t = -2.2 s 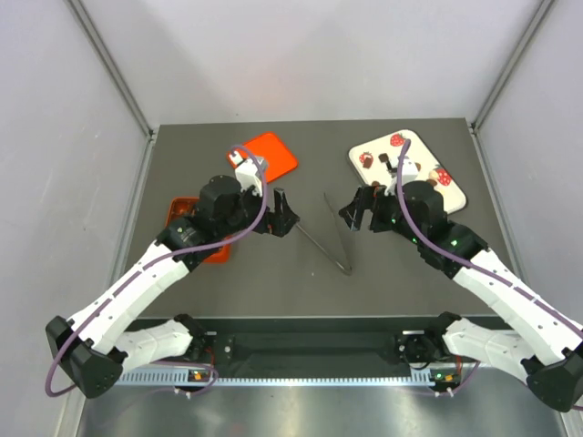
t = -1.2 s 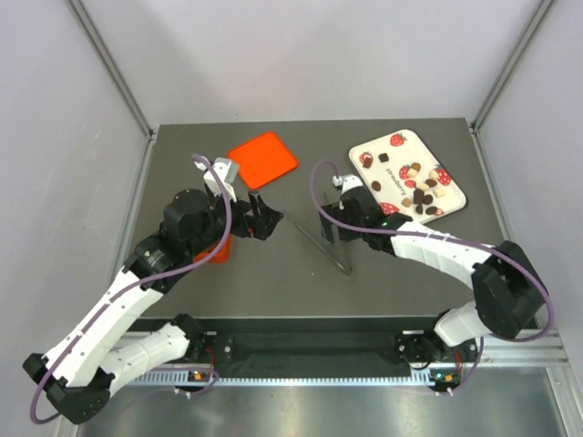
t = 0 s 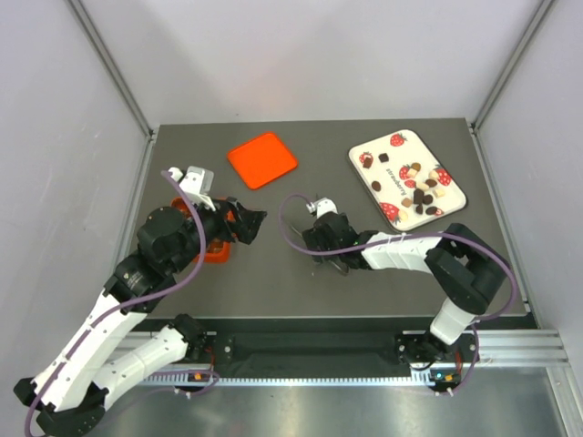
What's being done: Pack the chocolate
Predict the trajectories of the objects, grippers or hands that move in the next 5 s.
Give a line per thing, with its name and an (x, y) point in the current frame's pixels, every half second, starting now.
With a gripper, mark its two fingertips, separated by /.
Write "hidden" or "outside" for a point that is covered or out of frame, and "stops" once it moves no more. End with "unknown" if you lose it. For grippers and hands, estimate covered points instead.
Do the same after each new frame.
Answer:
metal tongs: (322, 237) (320, 234) (335, 211) (374, 189) (398, 176) (396, 173) (394, 170) (394, 169) (396, 168) (397, 168) (397, 163)
robot's left gripper: (235, 203)/(265, 211) (229, 203)/(260, 206) (236, 206)/(266, 207) (244, 208)/(273, 211) (241, 206)/(271, 211) (242, 207)/(272, 211) (238, 205)/(269, 209) (238, 203)/(269, 207) (239, 200)/(270, 204) (239, 196)/(270, 200) (240, 172)/(273, 175)
robot's right gripper: (315, 252)/(337, 241) (321, 250)/(337, 242) (335, 221)/(351, 216) (381, 177)/(398, 176) (396, 185)/(410, 185) (394, 181)/(406, 180) (393, 174)/(403, 173) (395, 176)/(404, 175) (396, 176)/(407, 174) (396, 175)/(404, 174) (399, 168)/(407, 167)

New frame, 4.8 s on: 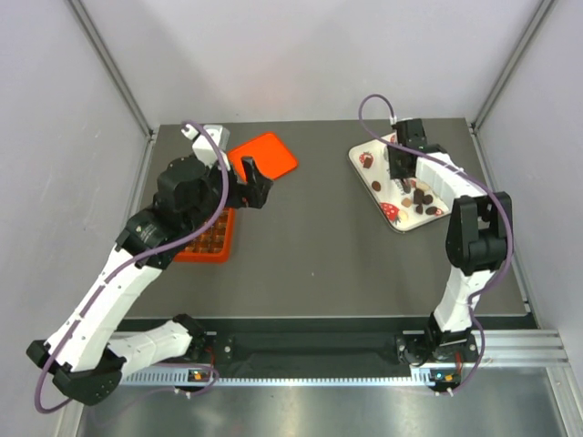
metal tongs: (397, 168) (397, 157) (290, 183) (221, 225) (201, 245) (214, 236) (233, 218) (251, 200) (324, 192) (383, 188) (378, 185)
dark square chocolate: (387, 156) (388, 140) (300, 142) hidden hidden hidden hidden hidden hidden hidden hidden
robot's left gripper: (237, 178)/(270, 181) (237, 169)/(270, 171) (197, 163)/(226, 166) (187, 163)/(212, 168) (180, 168)/(205, 173) (182, 170)/(208, 175) (182, 168)/(208, 173) (188, 165)/(215, 170) (207, 171)/(235, 175) (219, 174)/(248, 176) (223, 174)/(252, 176)
robot's right gripper: (396, 175)/(404, 174) (395, 162)/(403, 161) (283, 186)/(290, 184) (215, 245)/(220, 240) (207, 252)/(213, 246) (208, 261)/(214, 256) (207, 258)/(214, 250) (237, 224)/(244, 219) (362, 172)/(372, 171) (383, 195)/(393, 194) (376, 197)/(385, 196)

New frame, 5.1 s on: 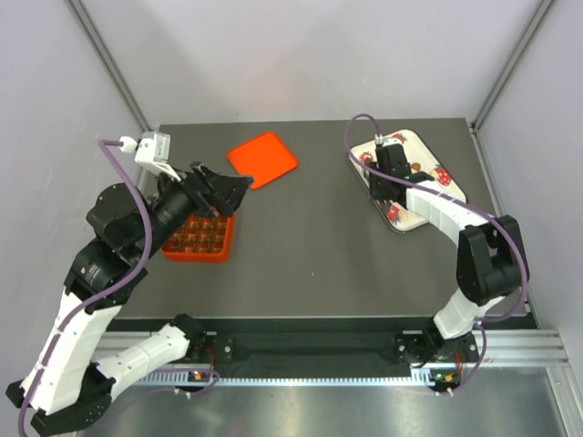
metal tongs: (377, 185) (374, 179) (373, 178) (374, 176) (358, 177) (303, 198) (232, 239) (218, 253) (217, 252) (222, 244) (295, 194)
brown rectangular chocolate: (367, 163) (367, 163) hidden hidden hidden (322, 158) hidden hidden hidden (188, 248) (188, 248)
robot's left gripper: (222, 174)/(252, 176) (221, 174)/(251, 175) (220, 173)/(250, 175) (219, 173)/(250, 175) (221, 174)/(251, 176) (215, 172)/(245, 174) (199, 168)/(227, 171) (197, 168)/(225, 171) (198, 169)/(226, 172) (201, 170)/(229, 173) (207, 169)/(235, 172)
robot's right gripper: (374, 192)/(384, 192) (372, 186)/(382, 186) (370, 183)/(380, 183) (372, 183)/(379, 183) (373, 169)/(380, 169) (289, 206)/(295, 204) (229, 250)/(235, 246) (223, 261)/(228, 257) (220, 262)/(227, 257) (225, 253)/(231, 248) (298, 201)/(306, 199)

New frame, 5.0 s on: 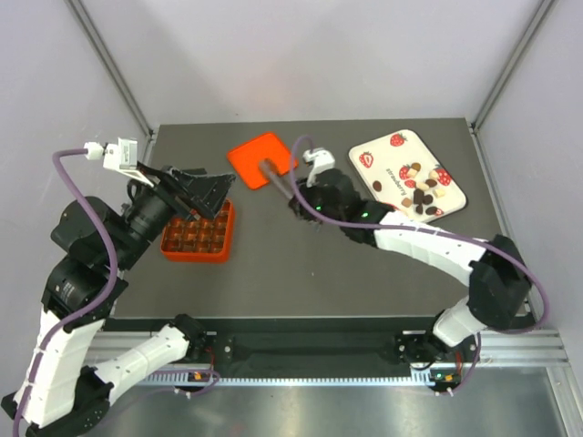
metal tongs: (291, 194) (373, 197) (393, 197) (390, 201) (387, 206) (388, 202) (363, 199) (305, 211) (254, 242) (235, 256) (238, 258)
dark oval chocolate: (377, 186) (377, 186) (377, 186) (378, 186) (379, 185) (379, 181) (346, 174) (297, 174) hidden hidden (202, 248)
robot's left gripper: (206, 169)/(235, 172) (215, 171)/(244, 173) (220, 172)/(249, 173) (221, 172)/(250, 173) (221, 172)/(250, 173) (221, 172)/(250, 173) (223, 174)/(253, 176) (219, 175)/(248, 176) (212, 175)/(241, 176) stops
robot's right gripper: (290, 203)/(298, 201) (377, 198)/(386, 197) (392, 202)/(401, 201) (389, 206)/(399, 205) (387, 212)/(397, 211) (387, 211)/(395, 210) (375, 198)/(382, 197) (301, 219)/(307, 217) (247, 259)/(252, 255) (236, 264)/(242, 259) (240, 268)/(247, 261)

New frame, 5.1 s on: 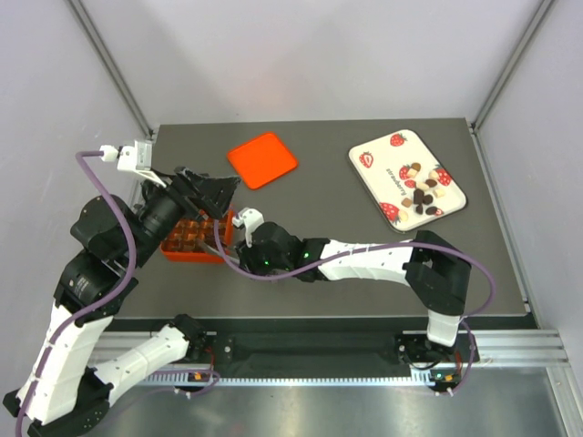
metal tongs: (239, 259) (254, 247) (318, 206) (388, 191) (404, 191) (407, 191) (409, 191) (411, 191) (411, 191) (406, 190) (394, 189)
robot's left gripper: (210, 174)/(239, 175) (210, 175)/(240, 176) (210, 175)/(240, 176) (218, 175)/(248, 175) (221, 176)/(251, 176) (221, 175)/(251, 176) (223, 175)/(254, 175) (225, 171)/(256, 172) (226, 170)/(258, 171) (221, 170)/(252, 171) (222, 170)/(253, 171)
robot's right gripper: (240, 267)/(247, 260) (245, 254)/(253, 247) (321, 210)/(331, 207) (393, 199)/(404, 199) (403, 199)/(414, 200) (405, 201)/(416, 203) (405, 199)/(417, 200) (409, 194)/(421, 196) (408, 195)/(417, 196) stops

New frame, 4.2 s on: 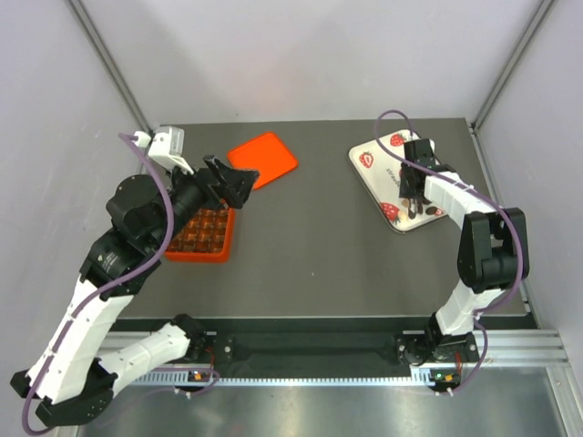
metal tongs: (412, 191) (400, 190) (389, 188) (355, 193) (293, 226) (256, 249) (249, 258) (248, 258) (250, 256) (264, 246) (338, 213)
white chocolate: hidden hidden hidden (334, 166) (263, 204) (222, 231) (216, 243) (216, 248) stops
robot's right gripper: (408, 195)/(417, 196) (408, 192)/(417, 193) (403, 187)/(410, 188) (353, 199)/(360, 198) (286, 237)/(291, 234) (256, 259)/(261, 255) (254, 263)/(259, 259) (252, 262)/(259, 257) (253, 264)/(260, 258) (254, 255)/(262, 249) (325, 212)/(335, 209)

